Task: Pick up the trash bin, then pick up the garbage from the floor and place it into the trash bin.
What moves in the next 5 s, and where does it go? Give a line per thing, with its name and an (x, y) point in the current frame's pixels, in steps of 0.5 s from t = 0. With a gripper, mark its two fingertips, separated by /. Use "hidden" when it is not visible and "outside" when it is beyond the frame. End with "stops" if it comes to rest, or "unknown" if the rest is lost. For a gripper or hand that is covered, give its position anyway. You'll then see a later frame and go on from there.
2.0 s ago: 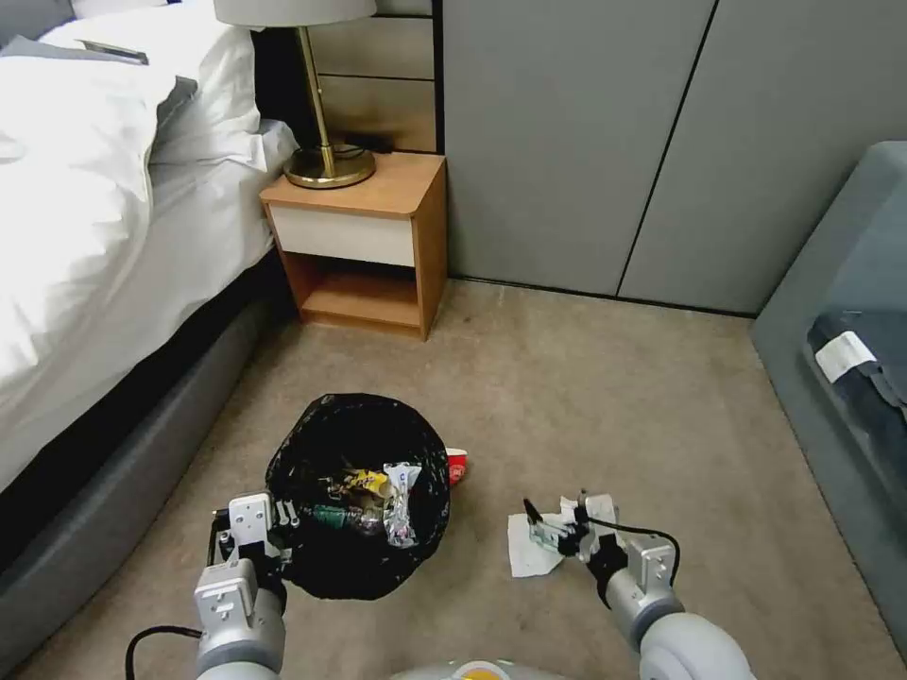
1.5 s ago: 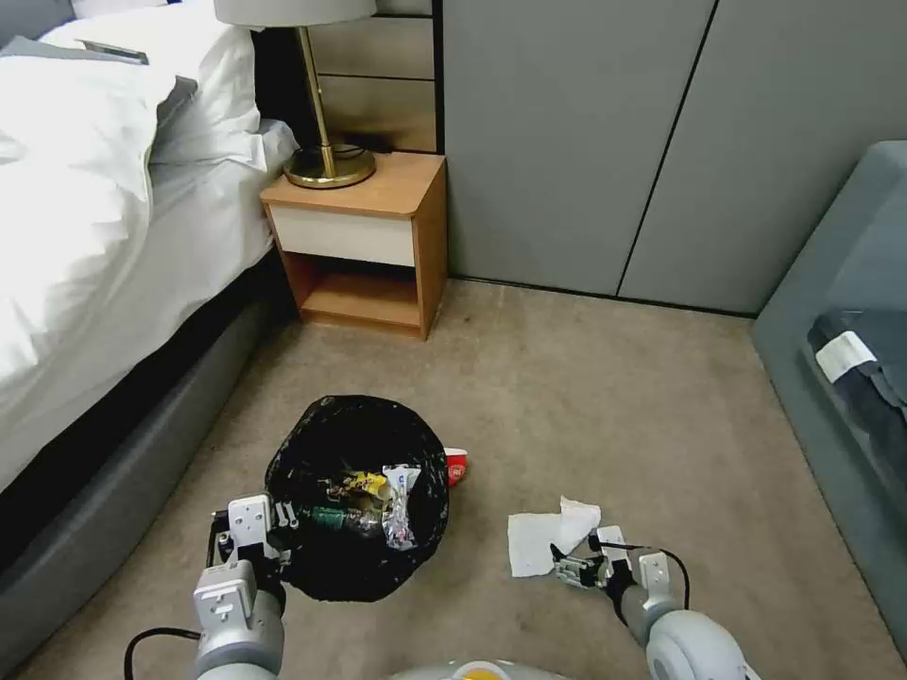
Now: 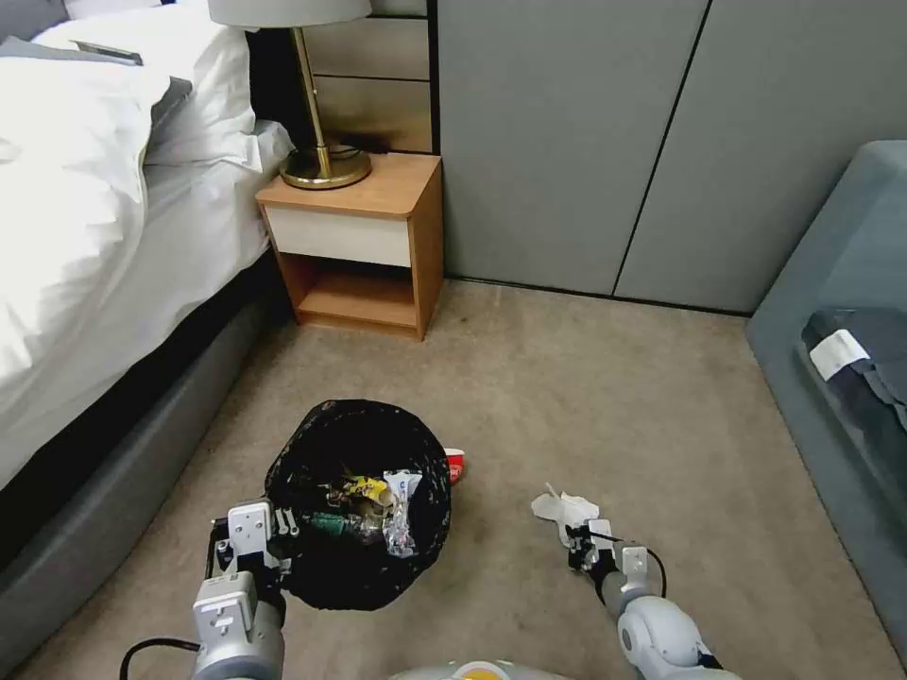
white paper tissue: (565, 514) (553, 436) (407, 424) (378, 472) (376, 483) (378, 493) (376, 494) (372, 497) stops
crushed red paper cup: (434, 469) (437, 469) (437, 469) (437, 469) (437, 469) (437, 469) (437, 469) (437, 469) (453, 469) (474, 469) (495, 469)
robot's right gripper: (567, 533)/(567, 533) (561, 460)/(561, 460) (442, 411)/(441, 411) (390, 478)/(390, 478) (397, 464)/(389, 474) (434, 460)/(401, 497) (469, 450)/(423, 502) (475, 370)/(410, 439) (559, 398)/(493, 433) (563, 396)/(498, 424) (560, 380)/(499, 414)

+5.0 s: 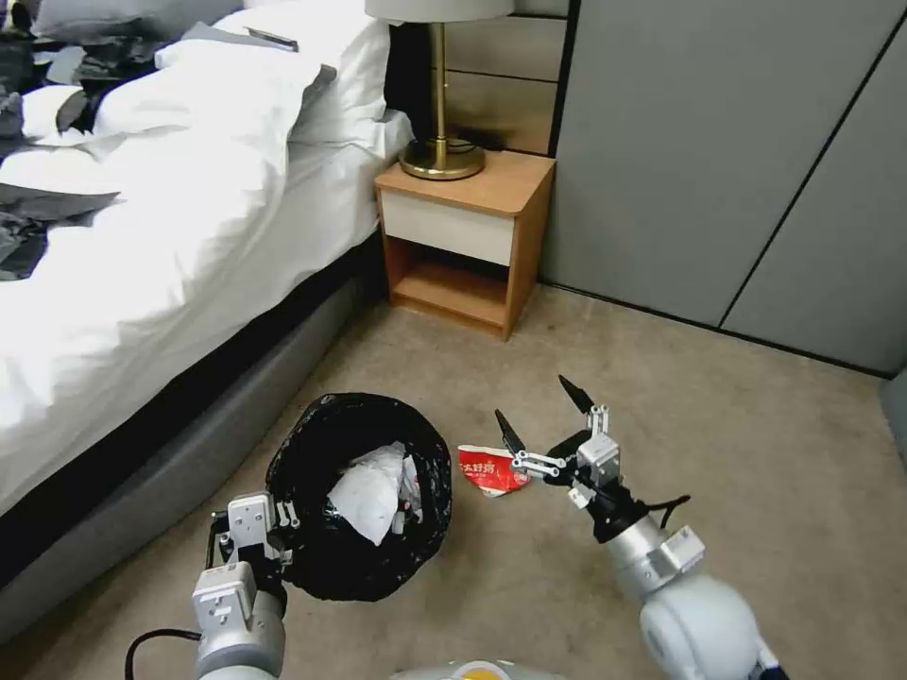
crushed red paper cup: (495, 469) (495, 469) (495, 469) (494, 470) (491, 473) (489, 476) (484, 439) (464, 424) (422, 444) (380, 463) (356, 474)
robot's right gripper: (560, 380)/(499, 414) (529, 396)/(495, 442) (525, 418)/(502, 460) (513, 422)/(492, 459) (506, 458)/(494, 475) (500, 482)/(500, 482) (499, 477)/(499, 477) (491, 374)/(491, 374) (412, 421)/(411, 422) (370, 488)/(370, 488) (383, 476)/(371, 496)

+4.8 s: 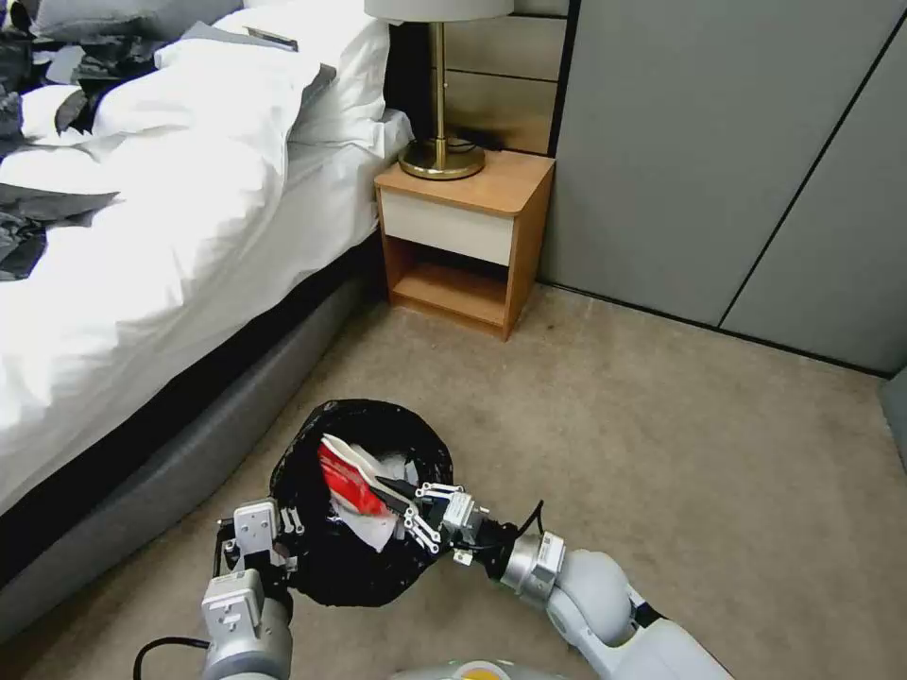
white paper tissue: (368, 500) (368, 501) (367, 503) (367, 503) (366, 501) (364, 504) (366, 516) stops
crushed red paper cup: (354, 475) (359, 473) (359, 477) (359, 477) (357, 475) (356, 479) (357, 487) stops
robot's right gripper: (378, 483)/(374, 490) (403, 467)/(378, 514) (474, 358)/(414, 430) (577, 376)/(508, 395) (569, 378)/(501, 398) (566, 376)/(498, 397) (558, 376)/(491, 398) (550, 381)/(483, 405) (546, 382)/(479, 407) stops

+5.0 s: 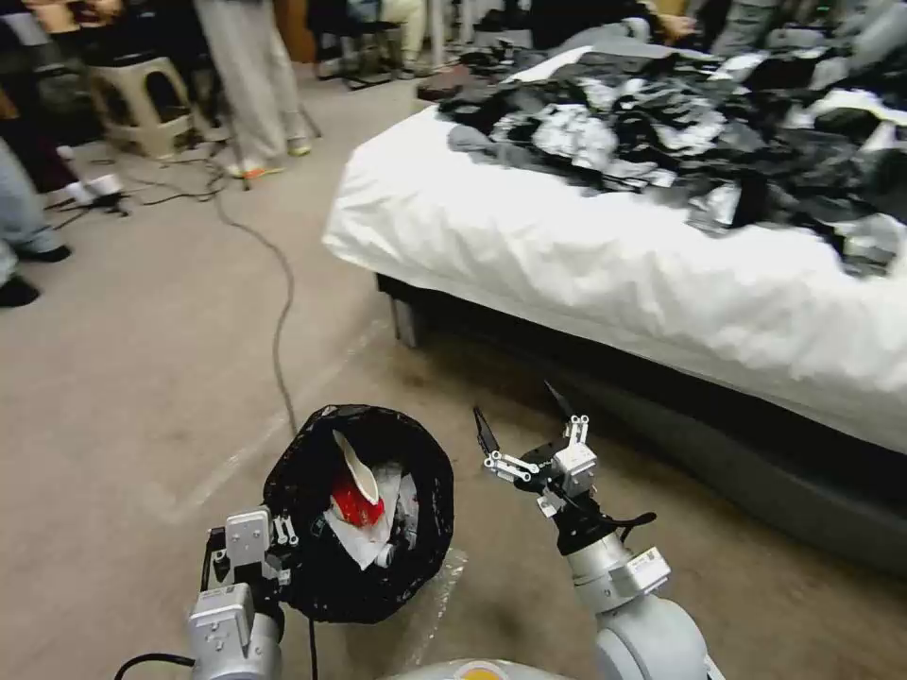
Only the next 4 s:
trash bin with black liner: (360, 514) (354, 509) (352, 506) (351, 507) (358, 524) (365, 538) (354, 533) (333, 525) (337, 521)
white paper tissue: (364, 516) (361, 510) (359, 508) (359, 510) (366, 530) (375, 548) (368, 539) (353, 524) (359, 526)
crushed red paper cup: (357, 487) (353, 480) (350, 478) (350, 480) (357, 500) (365, 517) (354, 511) (330, 506) (320, 520)
robot's left gripper: (274, 491)/(274, 491) (269, 487)/(269, 487) (267, 485)/(267, 485) (267, 487)/(267, 487) (277, 503)/(277, 503) (288, 534)/(288, 534) (276, 515)/(299, 508) (242, 495)/(306, 474) (220, 469)/(305, 455)
robot's right gripper: (544, 385)/(478, 411) (540, 385)/(475, 412) (542, 388)/(476, 415) (543, 387)/(477, 414) (548, 394)/(483, 420) (549, 398)/(483, 425) (547, 411)/(481, 439) (538, 418)/(471, 449) (549, 408)/(479, 430)

